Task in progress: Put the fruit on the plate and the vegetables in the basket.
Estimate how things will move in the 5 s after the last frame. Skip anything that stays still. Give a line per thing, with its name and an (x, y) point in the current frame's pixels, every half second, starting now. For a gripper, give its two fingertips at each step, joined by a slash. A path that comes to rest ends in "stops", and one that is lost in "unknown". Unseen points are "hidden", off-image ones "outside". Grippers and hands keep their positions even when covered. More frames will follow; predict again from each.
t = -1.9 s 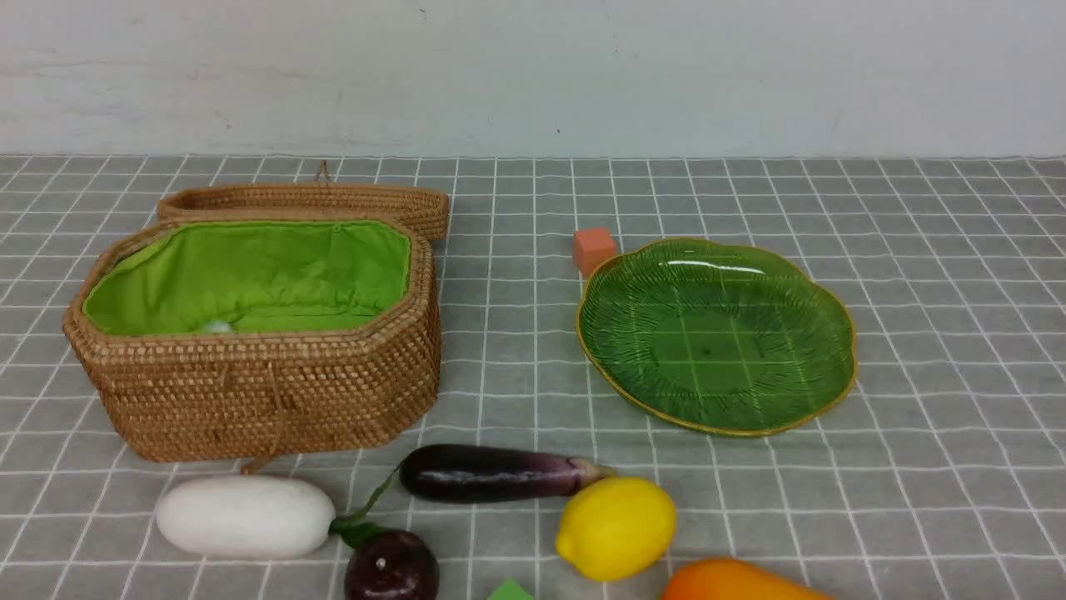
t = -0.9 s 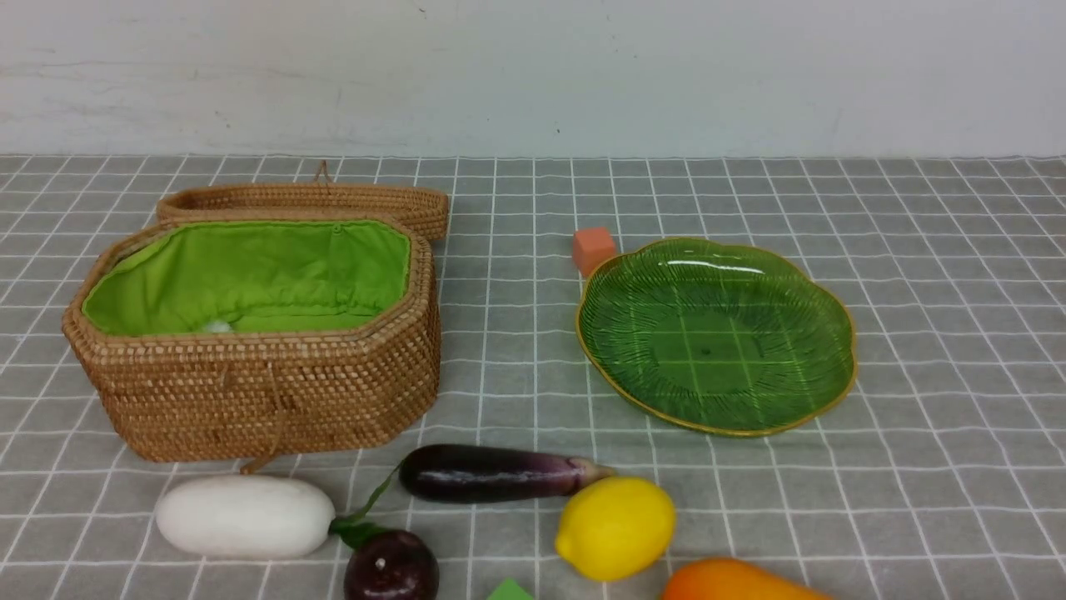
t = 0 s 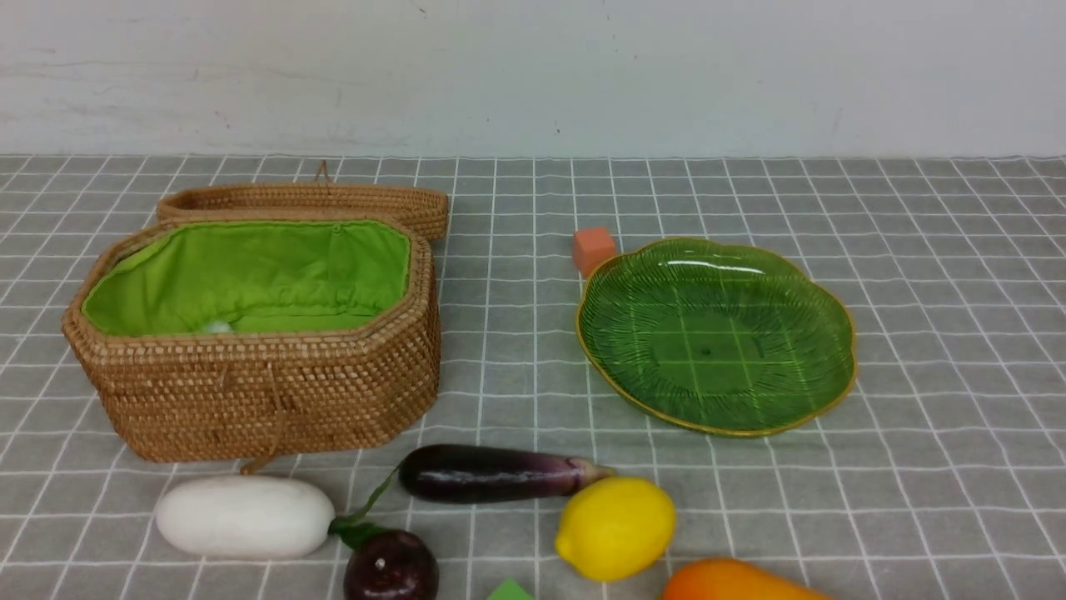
orange carrot: hidden hidden hidden hidden hidden hidden hidden hidden (286, 383) (286, 207) (325, 342)
robot's left gripper: outside outside outside outside (41, 497)/(90, 486) outside outside outside (243, 382)/(263, 433) (256, 205)/(280, 245) (196, 215)/(236, 302)

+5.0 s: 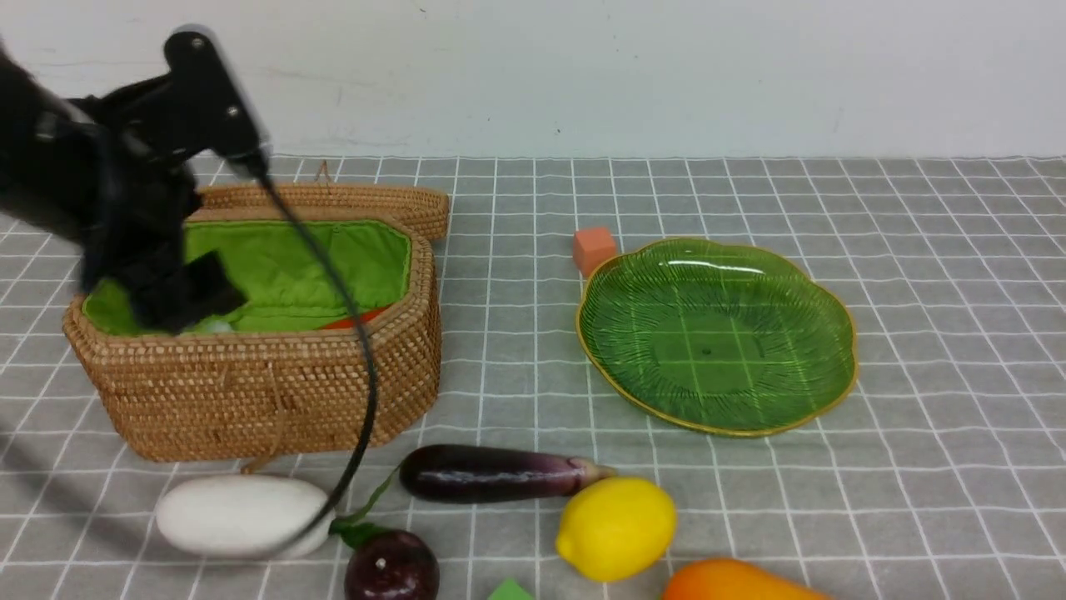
white radish with leaves: (247, 517) (235, 483) (223, 450) (207, 340) (261, 248) (251, 317) (251, 317) (251, 317) (251, 317) (251, 317) hidden
dark purple plum: (391, 573) (393, 575) (394, 577) (395, 578) (395, 578) (395, 578) (395, 578) hidden hidden (643, 270) (653, 305)
robot's left gripper: (196, 215)/(236, 302) (248, 456)/(254, 543) (253, 507)/(256, 582) (198, 322)/(220, 403) (267, 202)/(294, 270) (195, 224)/(255, 296) (290, 499)/(377, 512) outside (355, 502)/(436, 505) (572, 268)/(643, 270) (620, 331)/(690, 328)

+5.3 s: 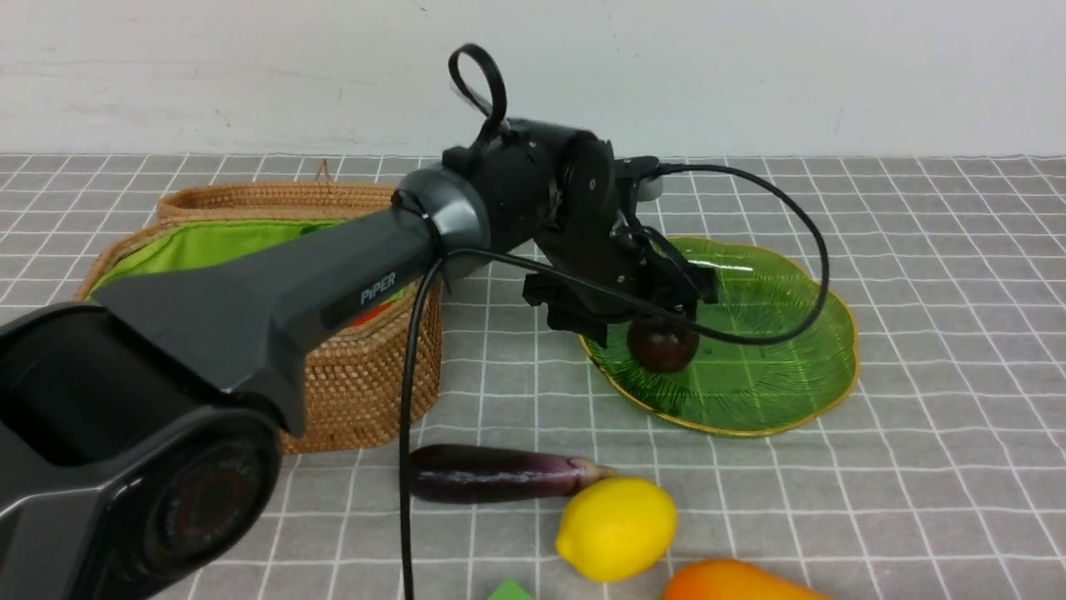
robot's left gripper: (614, 329)/(690, 329) (524, 50)/(550, 53) (115, 341)/(115, 341) outside outside outside outside stops
robot's right gripper: outside outside outside outside outside outside outside outside outside outside (920, 487)/(959, 459)

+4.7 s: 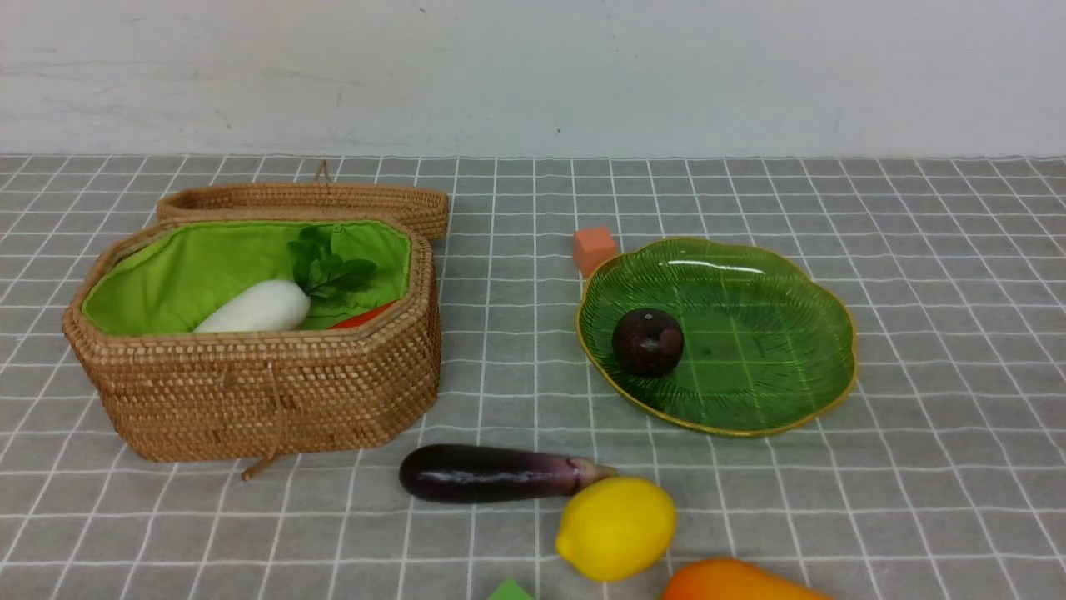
orange mango: (750, 597) (750, 597) (743, 598) (833, 430) (766, 330) (718, 317) (730, 324) stops
purple eggplant: (498, 473) (498, 473) (498, 473) (498, 473) (498, 473) (498, 473) (493, 470) (447, 424) (316, 251) hidden hidden
robot's right gripper: outside (837, 584)/(887, 513) outside (804, 455)/(864, 422) (719, 307)/(780, 313) (686, 289)/(746, 266) (494, 498)/(505, 428) (454, 448)/(463, 405) (251, 148)/(281, 111) (236, 271)/(286, 207) (487, 280)/(533, 208)

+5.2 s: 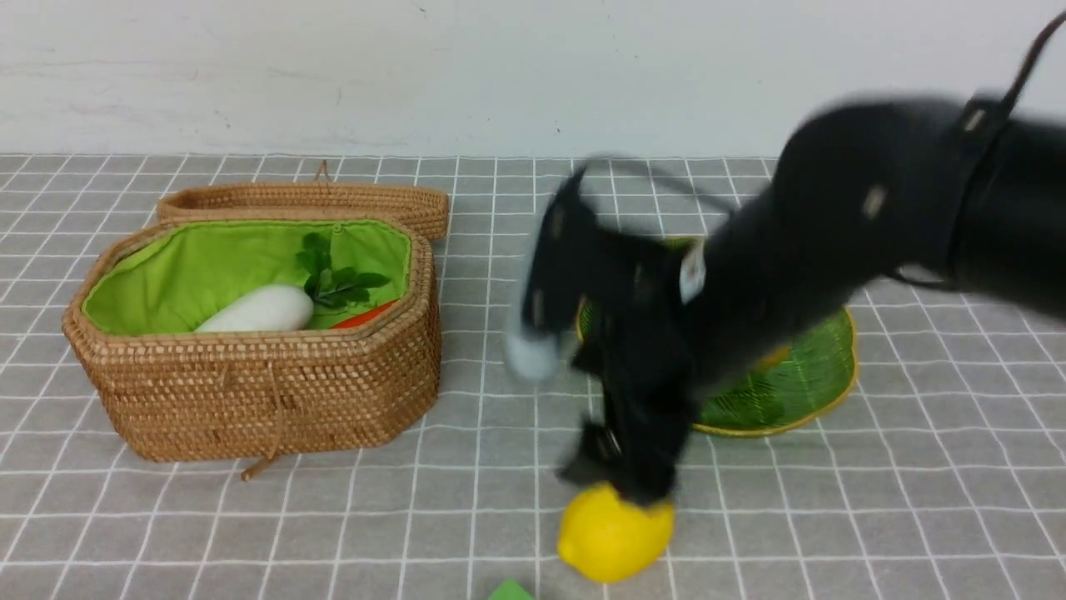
yellow lemon: (618, 530) (621, 537) (658, 458) (728, 333) (725, 382) stops
robot's right gripper: (570, 473)/(582, 376) (629, 580)/(594, 496) (609, 506)/(608, 425) (699, 322)/(757, 303) (732, 362)/(803, 340) (885, 537)/(885, 537) (976, 533)/(976, 533) outside outside stops

